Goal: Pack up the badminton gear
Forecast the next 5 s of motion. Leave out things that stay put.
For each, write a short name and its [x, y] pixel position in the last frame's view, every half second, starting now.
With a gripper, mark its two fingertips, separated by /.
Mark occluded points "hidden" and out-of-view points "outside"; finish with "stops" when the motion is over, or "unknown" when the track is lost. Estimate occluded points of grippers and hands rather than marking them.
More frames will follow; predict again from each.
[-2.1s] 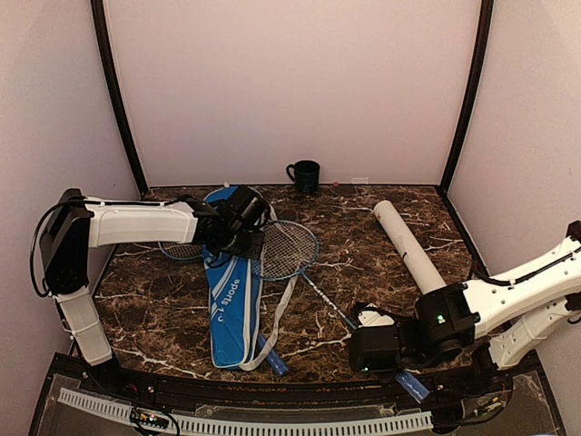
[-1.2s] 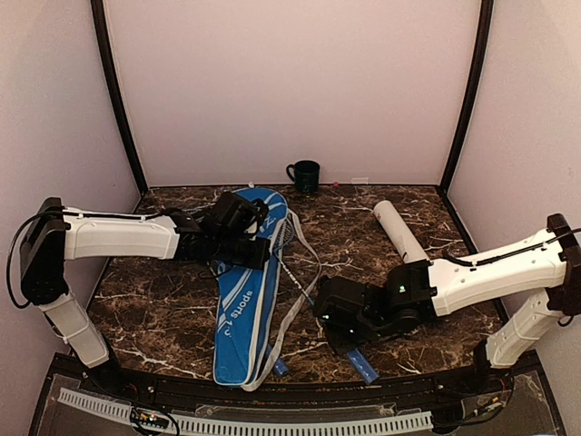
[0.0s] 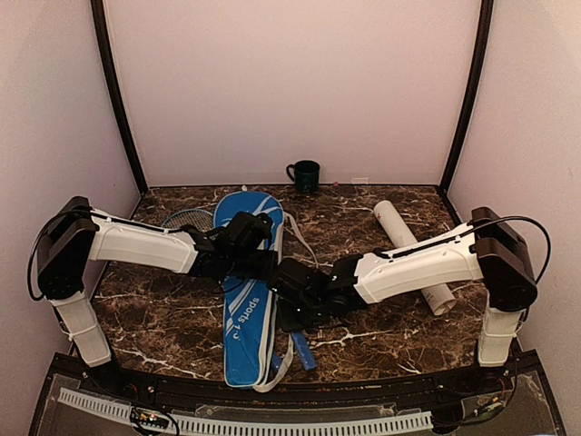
robot's left gripper: [273, 266]/[275, 266] [274, 267]/[275, 267] [274, 267]/[275, 267] [270, 268]/[277, 269] [259, 289]/[278, 292] [249, 319]/[269, 324] [253, 322]/[260, 325] [256, 317]/[258, 317] [267, 314]/[269, 314] [220, 303]/[245, 305] [212, 301]/[231, 294]
robot's right gripper: [282, 320]/[296, 318] [297, 336]/[314, 332] [297, 353]/[311, 349] [290, 356]/[297, 354] [293, 352]/[300, 351] [293, 351]/[300, 349] [293, 348]/[301, 347] [296, 343]/[304, 341] [288, 337]/[296, 336] [292, 335]/[300, 334] [297, 337]/[305, 336]

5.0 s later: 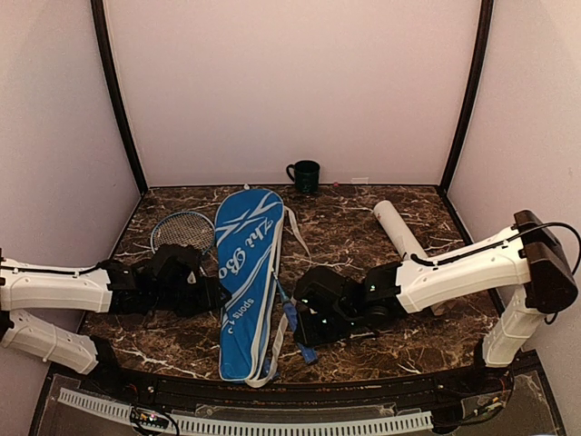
blue racket bag: [249, 278] [250, 278] [254, 278] [257, 277] [257, 277] [255, 276] [254, 275] [257, 277] [259, 278] [262, 279] [265, 281]
robot's left gripper: [211, 302]/[230, 295] [225, 299]/[233, 297] [232, 292]/[233, 291] [239, 291]/[240, 290] [243, 295]/[244, 295] [244, 294]/[246, 294] [246, 293]/[248, 293] [243, 292]/[256, 290] [263, 269]/[286, 268] [268, 287]/[272, 288] [269, 270]/[272, 270]
robot's right gripper: [297, 337]/[305, 336] [298, 340]/[306, 339] [297, 346]/[305, 346] [295, 343]/[303, 343] [283, 336]/[292, 336] [279, 331]/[287, 332] [272, 339]/[280, 340] [278, 302]/[300, 306] [301, 286]/[322, 291] [306, 290]/[327, 294] [296, 289]/[316, 293]

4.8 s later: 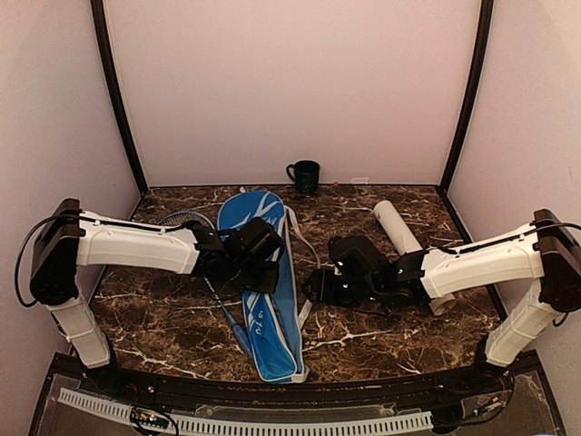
blue racket bag: [263, 280] [268, 284] [271, 285] [275, 282] [295, 269] [300, 274] [305, 274] stops
blue badminton racket: hidden [271, 281] [273, 281] [278, 276] [298, 262] [298, 271] [303, 271] [309, 269] [312, 272] stops
robot's left gripper: [268, 280]/[271, 281] [270, 276]/[273, 276] [269, 274]/[272, 274] [263, 277]/[265, 277] [268, 277]/[270, 277] [272, 291]/[282, 290] [276, 304]/[300, 305] [285, 307]/[311, 311] [277, 311]/[305, 316] [241, 273]/[265, 271] [213, 285]/[231, 282]
robot's right gripper: [304, 287]/[323, 291] [290, 297]/[307, 300] [286, 304]/[303, 307] [296, 293]/[297, 293] [315, 254]/[316, 254] [318, 273]/[318, 273] [315, 275]/[315, 275] [314, 271]/[314, 271] [315, 269]/[315, 269] [320, 270]/[320, 270] [322, 271]/[323, 271]

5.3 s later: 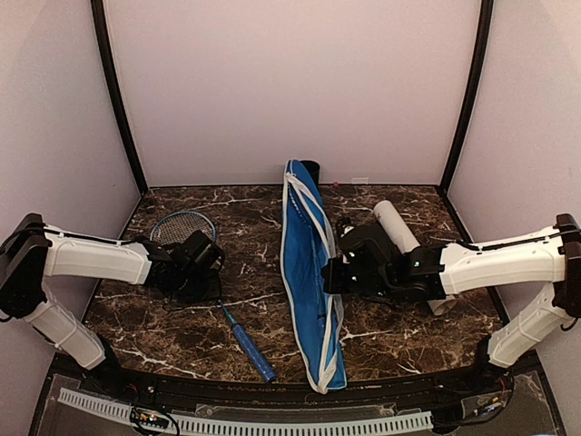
blue racket bag: [310, 275] [310, 275] [310, 275] [312, 274] [314, 272] [315, 272] [312, 272] [317, 273] [322, 277] [327, 290] [326, 296]
blue badminton racket: [213, 291] [215, 290] [207, 290] [205, 291] [215, 290] [219, 290] [220, 292] [245, 292] [268, 293] [277, 302] [278, 309]
robot's left gripper: [203, 293]/[220, 289] [207, 293]/[220, 290] [208, 286]/[210, 286] [205, 278]/[208, 278] [212, 284]/[216, 285] [215, 284]/[218, 286] [221, 289]/[225, 291] [244, 285]/[247, 287] [272, 287]/[275, 289] [274, 306]/[276, 308] [274, 312]/[276, 313]
robot's right gripper: [324, 271]/[324, 271] [323, 271]/[324, 271] [323, 271]/[324, 271] [324, 269]/[324, 269] [323, 268]/[323, 268] [320, 266]/[321, 266] [317, 266]/[317, 266] [313, 265]/[313, 265] [304, 271]/[304, 271] [301, 289]/[303, 289] [309, 275]/[333, 277]

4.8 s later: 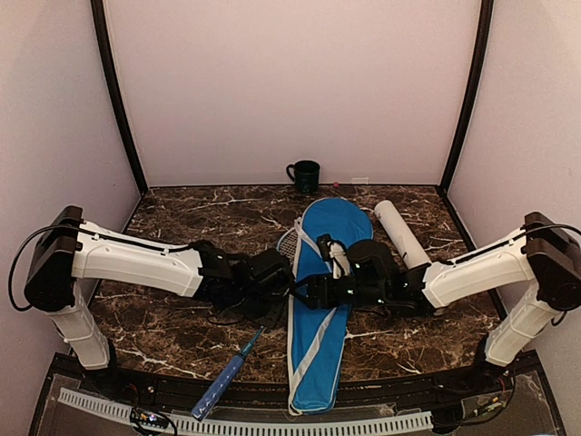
blue badminton racket: [278, 308] [279, 310] [279, 310] [278, 309] [278, 308] [277, 306] [278, 306] [278, 307] [281, 306] [290, 302] [302, 296]
robot's left gripper: [272, 312]/[275, 313] [275, 315]/[278, 316] [274, 318]/[276, 319] [275, 313]/[277, 314] [275, 310]/[277, 311] [275, 309]/[277, 310] [276, 310]/[278, 311] [276, 313]/[278, 314] [277, 313]/[279, 314] [287, 304]/[289, 305] [301, 297]/[303, 298]
robot's right gripper: [291, 289]/[312, 286] [334, 270]/[356, 276] [339, 288]/[346, 289] [332, 290]/[332, 290] [322, 293]/[326, 293] [340, 267]/[361, 270] [351, 274]/[366, 278] [346, 282]/[346, 282] [340, 284]/[340, 284] [333, 290]/[333, 290] [330, 290]/[330, 290]

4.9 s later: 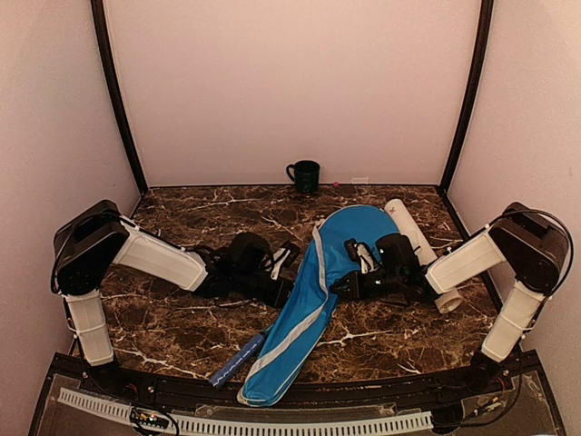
blue racket bag: [320, 297] [321, 297] [323, 301] [324, 302] [323, 302] [324, 302] [325, 302] [314, 300] [300, 299] [294, 298] [294, 299]
blue badminton racket: [301, 296] [306, 295] [307, 301] [308, 302] [308, 302] [308, 302] [308, 302] [302, 302] [295, 302] stops
robot's left gripper: [301, 298]/[303, 298] [305, 288]/[310, 290] [280, 275]/[293, 280] [255, 279]/[273, 282] [246, 283]/[265, 282] [230, 289]/[249, 285] [228, 291]/[248, 287] [232, 288]/[251, 284] [260, 284]/[274, 284] [258, 278]/[271, 273] [263, 279]/[276, 272]
robot's right gripper: [331, 290]/[331, 290] [331, 287]/[332, 287] [333, 275]/[349, 276] [337, 256]/[368, 260] [286, 278]/[325, 274] [272, 304]/[308, 293] [296, 298]/[305, 295] [303, 284]/[303, 284] [288, 289]/[288, 289] [281, 284]/[282, 284] [281, 287]/[282, 287]

